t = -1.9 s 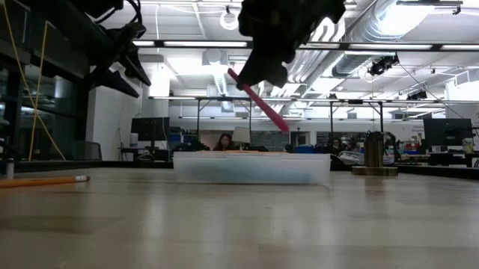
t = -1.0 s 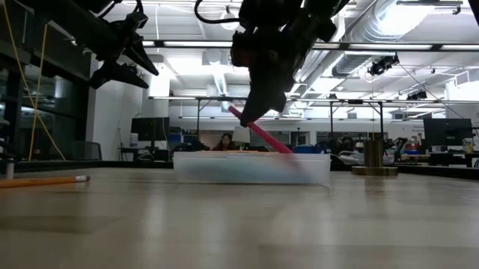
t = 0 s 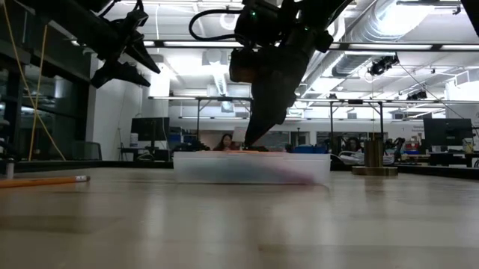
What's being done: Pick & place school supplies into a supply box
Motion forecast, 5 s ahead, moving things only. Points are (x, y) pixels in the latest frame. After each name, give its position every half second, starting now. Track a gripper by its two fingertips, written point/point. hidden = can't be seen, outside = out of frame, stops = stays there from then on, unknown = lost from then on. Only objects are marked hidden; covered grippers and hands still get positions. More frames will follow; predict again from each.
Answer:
robot's left gripper: (151, 85)/(160, 73) (153, 83)/(161, 70) (157, 69)/(161, 51) (143, 68)/(148, 46) (96, 90)/(110, 69) (43, 120)/(68, 106) (21, 148)/(50, 140) (27, 154)/(56, 146) (31, 157)/(60, 150) (22, 183)/(52, 178) (20, 186)/(50, 181)
robot's right gripper: (246, 140)/(246, 141) (240, 124)/(240, 127) (246, 48)/(245, 52) outside outside outside outside outside (381, 3)/(380, 6) (381, 14)/(379, 18) (385, 28)/(383, 32)

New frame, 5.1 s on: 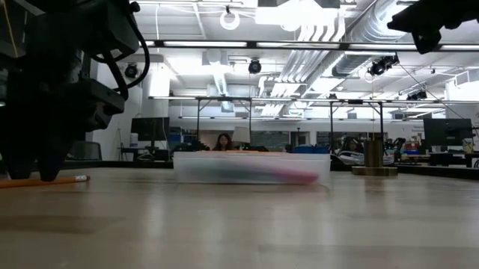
orange pencil: (28, 182) (28, 182) (28, 182) (28, 182) (28, 182) (28, 182) (28, 182) (28, 182) (37, 177) (53, 140) (114, 71)
robot's left gripper: (19, 186)/(49, 181) (15, 186)/(44, 182) (15, 186)/(44, 183) (11, 186)/(41, 182) outside/(15, 183) outside/(1, 197) outside/(9, 199) outside/(14, 198) (35, 185)/(38, 185) (67, 153)/(70, 154) (129, 73)/(133, 72)
robot's right gripper: (386, 24)/(384, 28) (388, 23)/(386, 27) (385, 26)/(383, 30) (371, 36)/(369, 40) (369, 53)/(367, 56) (368, 52)/(366, 55) (368, 50)/(367, 53) stops

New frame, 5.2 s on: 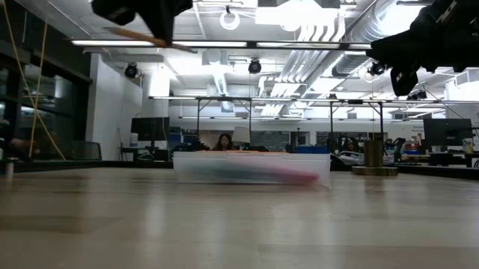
orange pencil: (150, 40) (179, 38) (201, 47) (225, 58) (235, 69) (239, 93) (246, 116) (249, 133) (247, 148) (244, 157) (242, 167)
translucent plastic supply box: (251, 167) (251, 167) (251, 167) (251, 167) (251, 167) (251, 167) (251, 167) (251, 167) (249, 167) (245, 167) (242, 167)
robot's left gripper: (163, 50)/(167, 49) (187, 45)/(190, 43) (212, 56)/(215, 54) (232, 59)/(234, 57) (244, 63)/(246, 61) (248, 91)/(249, 90) (249, 114)/(250, 113) (254, 134)/(255, 134) (247, 149)/(247, 149) (247, 156)/(247, 155) (247, 155)/(247, 155)

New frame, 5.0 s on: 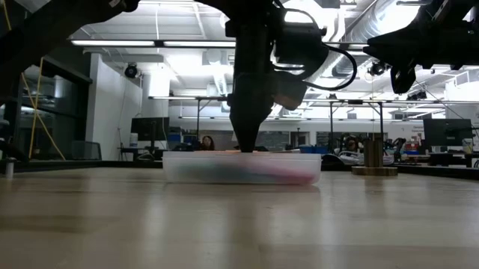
robot's left gripper: (247, 155)/(247, 155) (246, 156)/(248, 155) (256, 131)/(260, 129) (236, 101)/(239, 100) (227, 53)/(232, 49) (209, 8)/(213, 1) outside outside outside (127, 16)/outside (107, 48)/(100, 30)
robot's right gripper: (365, 45)/(364, 49) (365, 45)/(364, 48) (365, 44)/(364, 48) (366, 38)/(364, 43) (367, 34)/(365, 38) (367, 33)/(365, 38) (368, 31)/(366, 36) (368, 31)/(366, 36) (367, 33)/(365, 38) (367, 33)/(365, 38) (371, 30)/(368, 35)

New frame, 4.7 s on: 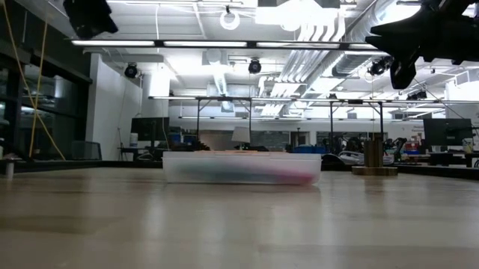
robot's left gripper: (119, 32)/(114, 15) (102, 61)/(94, 44) (103, 70)/(93, 52) (105, 94)/(95, 78) (113, 97)/(107, 82) (113, 89)/(108, 76) (114, 87)/(108, 73) (127, 88)/(123, 75) (126, 75)/(120, 62) (124, 66)/(117, 53) (123, 65)/(115, 54)
robot's right gripper: (368, 33)/(366, 38) (371, 29)/(368, 35) (371, 28)/(368, 34) (371, 27)/(368, 32) (373, 20)/(370, 25) (366, 32)/(365, 36) (368, 29)/(366, 34) (369, 28)/(366, 33) (372, 27)/(369, 31) (383, 14)/(378, 19) (381, 22)/(377, 27)

